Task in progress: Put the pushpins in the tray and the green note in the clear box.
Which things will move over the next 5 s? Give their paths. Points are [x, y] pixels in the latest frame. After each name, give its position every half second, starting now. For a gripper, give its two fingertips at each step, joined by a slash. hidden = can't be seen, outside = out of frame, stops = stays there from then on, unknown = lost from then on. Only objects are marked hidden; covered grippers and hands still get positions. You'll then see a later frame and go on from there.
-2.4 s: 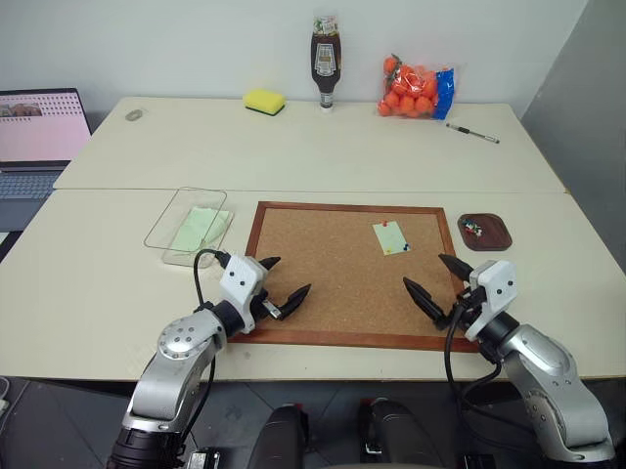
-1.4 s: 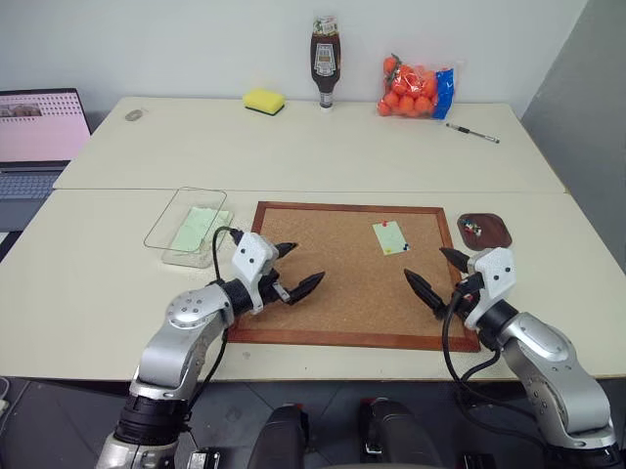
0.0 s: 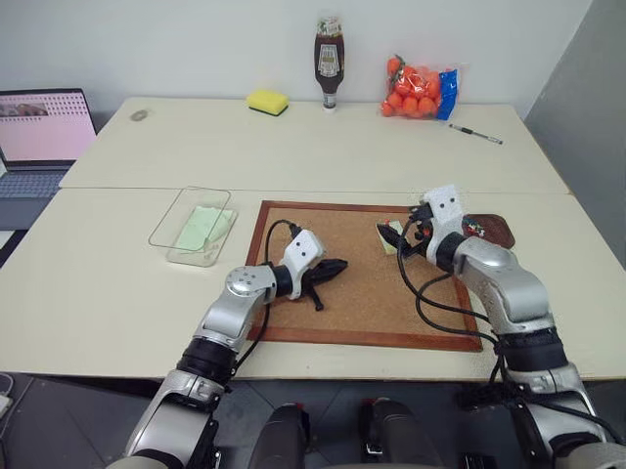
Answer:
red pushpin: [385, 224] hidden hidden hidden hidden hidden hidden hidden [498, 236] stops
right gripper: [377, 224]/[410, 208] [377, 222]/[399, 211] [381, 222]/[390, 217] [383, 217]/[387, 214] [396, 200]/[399, 197] [455, 207]/[459, 204] [482, 222]/[490, 219] [463, 221]/[489, 217] [414, 242]/[441, 230] [401, 244]/[423, 235] [404, 243]/[407, 241]

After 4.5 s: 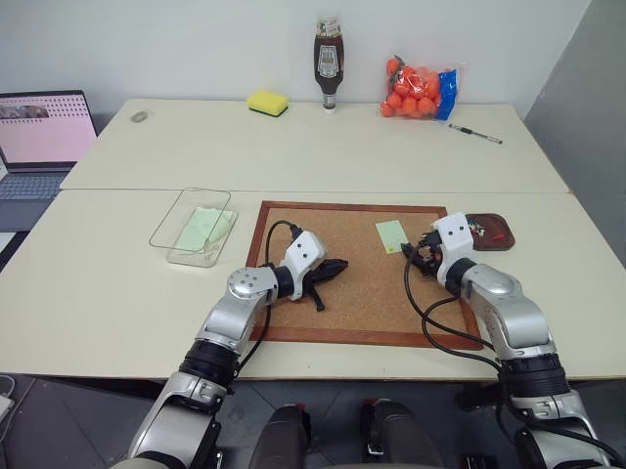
green paper note: [391, 237] [391, 237] [388, 236] [386, 235] [386, 235] [386, 235] [386, 235] [386, 235] [388, 232] [393, 222] [387, 222]
left gripper: [347, 261]/[348, 263] [347, 261]/[348, 263] [347, 261]/[348, 263] [347, 261]/[348, 263] [347, 261]/[348, 263] [347, 261]/[349, 263] [347, 261]/[348, 263] [347, 261]/[348, 263] [346, 261]/[348, 263] [347, 253]/[350, 259] [350, 235]/[359, 252]
right gripper: [401, 244]/[423, 235] [404, 243]/[407, 241] [403, 228]/[406, 225] [448, 225]/[452, 222] [476, 227]/[490, 219] [452, 229]/[474, 217] [405, 242]/[425, 229] [385, 249]/[396, 240] [386, 239]/[390, 235] [386, 220]/[389, 217] [379, 221]/[381, 217]

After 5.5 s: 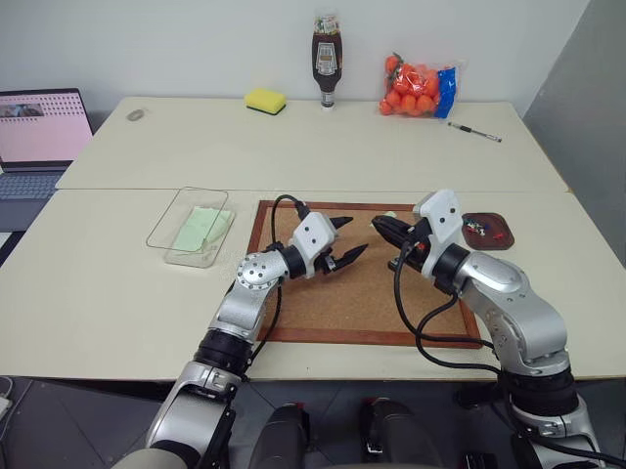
green paper note: [381, 222] [376, 224] [375, 222] [388, 209] [387, 211] [379, 213] [369, 217] [365, 217] [368, 218] [374, 226] [372, 231]
left gripper: [353, 218]/[369, 244] [362, 222]/[370, 235] [365, 227]/[367, 230] [363, 227]/[366, 232] [356, 219]/[364, 232] [358, 209]/[374, 233] [364, 204]/[380, 227] [368, 209]/[375, 219] [375, 219]/[378, 223] [374, 227]/[377, 231] [372, 233]/[375, 236]
right gripper: [372, 222]/[374, 218] [368, 224]/[370, 220] [370, 218]/[372, 215] [389, 197]/[391, 194] [387, 199]/[390, 196] [379, 200]/[382, 197] [369, 204]/[371, 201] [365, 206]/[367, 203] [366, 204]/[369, 200] [395, 182]/[398, 179] [464, 225]/[467, 222]

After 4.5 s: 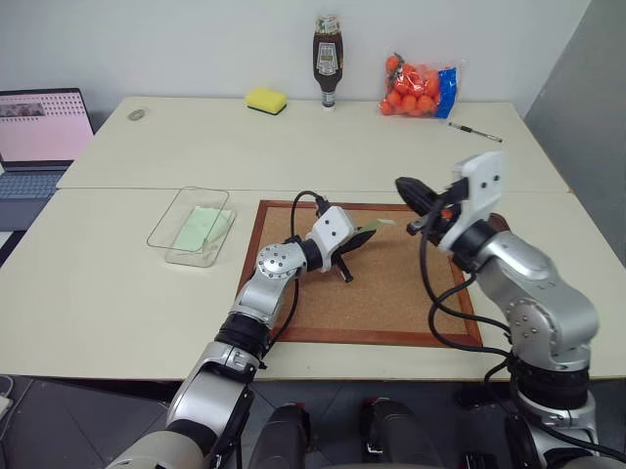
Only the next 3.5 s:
green paper note: [374, 226] [372, 231] [368, 231] [362, 221] [314, 194] [204, 185] hidden [202, 220]
left gripper: [374, 227]/[377, 231] [372, 233]/[375, 236] [368, 233]/[371, 236] [362, 223]/[365, 227] [318, 197]/[322, 200] [205, 197]/[209, 198] [171, 224]/[176, 224] [164, 220]/[194, 215]
right gripper: [395, 182]/[398, 179] [464, 225]/[467, 222] [477, 228]/[481, 225] [468, 223]/[488, 213] [439, 222]/[459, 208] [335, 227]/[344, 204] [306, 227]/[315, 204] [306, 227]/[316, 204]

